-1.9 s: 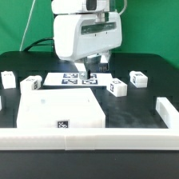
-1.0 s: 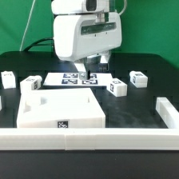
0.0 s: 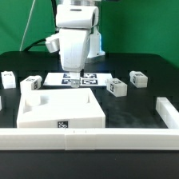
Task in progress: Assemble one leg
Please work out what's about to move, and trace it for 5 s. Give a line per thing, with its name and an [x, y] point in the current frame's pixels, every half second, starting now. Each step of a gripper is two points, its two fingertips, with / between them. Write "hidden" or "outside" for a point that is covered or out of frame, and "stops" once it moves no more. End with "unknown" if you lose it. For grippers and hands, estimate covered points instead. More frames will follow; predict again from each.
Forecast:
white square tabletop: [59, 109] [59, 109] [59, 109] [60, 108] [59, 107] [72, 108] [96, 110] [115, 112] [124, 113] [128, 114] [128, 114]
gripper: [76, 86]/[79, 77] [69, 89]/[65, 82] [64, 99]/[61, 90] [64, 98]/[62, 92] [63, 96]/[63, 95] [63, 96]/[63, 95] [93, 99]/[93, 98] [117, 103]/[116, 102] [127, 102]/[127, 101] [126, 103]/[126, 102] [128, 107]/[124, 98]

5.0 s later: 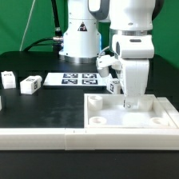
gripper: [128, 107]/[124, 98] [127, 103]/[123, 93] [126, 78]/[123, 71] [121, 78]/[128, 72] [119, 76]/[140, 72] [124, 75]/[147, 72] [127, 76]/[149, 73] [128, 76]/[150, 72] [131, 73]/[152, 69] [129, 75]/[149, 71] [129, 79]/[150, 77]

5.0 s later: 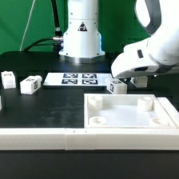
white table leg with tags: [139, 79] [139, 79] [138, 76] [137, 69] [136, 62] [131, 59] [127, 55] [133, 57] [135, 56] [149, 65] [155, 68]
gripper: [129, 79]/[150, 77] [135, 80]/[144, 78] [135, 80]/[144, 78] [133, 64]/[142, 62] [132, 59]/[142, 57] [125, 58]/[135, 56] [120, 53]/[130, 52] [129, 53]/[140, 52] [129, 53]/[140, 52] [143, 60]/[155, 59] [148, 65]/[160, 64]

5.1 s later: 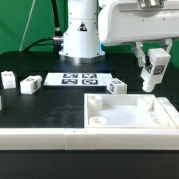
white table leg with tags: [155, 69] [160, 74] [164, 81] [166, 89] [165, 97] [163, 100] [162, 101] stops
gripper: [148, 65]/[160, 64] [153, 70]/[166, 68] [160, 80]/[174, 79] [160, 86]/[173, 84] [159, 92]/[173, 91] [154, 97]/[168, 96] [153, 97]/[167, 95] [145, 100]/[174, 96] [144, 94]/[175, 90] [147, 95]/[177, 90] [153, 94]/outside

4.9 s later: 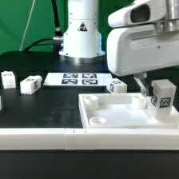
white square tabletop: [125, 113] [125, 113] [126, 113] [128, 112] [129, 112] [130, 114] stops
gripper: [152, 95]/outside [149, 95]/outside [157, 93]/[172, 89] [155, 93]/[172, 91] [152, 91]/[168, 92] [156, 90]/[166, 94] [150, 90]/[177, 95] [145, 94]/outside [146, 95]/outside [156, 94]/[172, 92] [155, 94]/[173, 94]

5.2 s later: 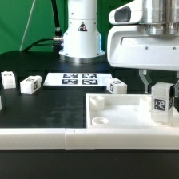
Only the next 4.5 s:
gripper: [155, 94]/[171, 95] [156, 92]/[165, 97] [160, 91]/[165, 97] [153, 89]/[174, 98] [148, 91]/outside [145, 94]/outside [155, 94]/[172, 94] [155, 94]/[172, 97] [159, 94]/[168, 99] [161, 93]/[165, 99]

